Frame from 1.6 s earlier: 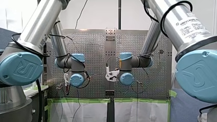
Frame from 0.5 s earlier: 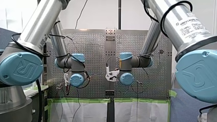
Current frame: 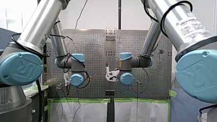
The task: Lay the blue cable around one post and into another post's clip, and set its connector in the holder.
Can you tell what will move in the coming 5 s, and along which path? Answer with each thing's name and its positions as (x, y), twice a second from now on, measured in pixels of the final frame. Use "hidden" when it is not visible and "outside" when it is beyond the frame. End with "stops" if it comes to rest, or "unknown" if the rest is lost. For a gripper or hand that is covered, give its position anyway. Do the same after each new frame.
robot's left gripper: (85, 74) (85, 74) (85, 74) (85, 74) (85, 74) (85, 74) (84, 76) (83, 79) (83, 79) (83, 79) (82, 73)
robot's right gripper: (118, 72) (118, 72) (118, 72) (118, 72) (118, 72) (118, 72) (117, 73) (117, 73) (117, 73) (117, 73) (115, 64)

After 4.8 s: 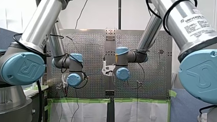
blue cable: (77, 93) (76, 89) (77, 83) (75, 77) (73, 73) (70, 70) (68, 69) (65, 69) (63, 69) (61, 69) (61, 70)
robot's left gripper: (83, 75) (80, 70) (82, 59) (79, 48) (74, 36) (69, 28) (64, 20) (62, 25) (60, 24) (56, 23) (59, 28)
robot's right gripper: (115, 68) (115, 59) (113, 47) (112, 30) (111, 27) (107, 31) (104, 29) (102, 26) (100, 28) (100, 29) (100, 31)

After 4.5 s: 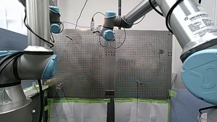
blue cable: (61, 69) (61, 70) (61, 71) (61, 72) (62, 73) (62, 74) (63, 74) (64, 74) (65, 74) (67, 73) (69, 72)
robot's left gripper: (56, 23) (59, 28) (60, 33) (60, 35) (61, 38) (61, 40) (64, 43) (66, 44) (66, 44) (65, 44) (64, 44)
robot's right gripper: (100, 29) (100, 31) (101, 32) (101, 34) (101, 35) (101, 36) (101, 43) (103, 48) (105, 51) (108, 53) (113, 58)

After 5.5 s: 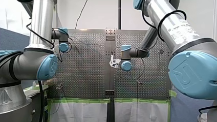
blue cable: (72, 71) (76, 68) (80, 66) (83, 66) (85, 65) (88, 66) (90, 66) (92, 70) (92, 75) (92, 73) (93, 71)
robot's left gripper: (66, 44) (67, 48) stops
robot's right gripper: (120, 62) (130, 63) (140, 61) (148, 68) (153, 79) (157, 82) (161, 86) (167, 95) (162, 100) (161, 93) (161, 82)

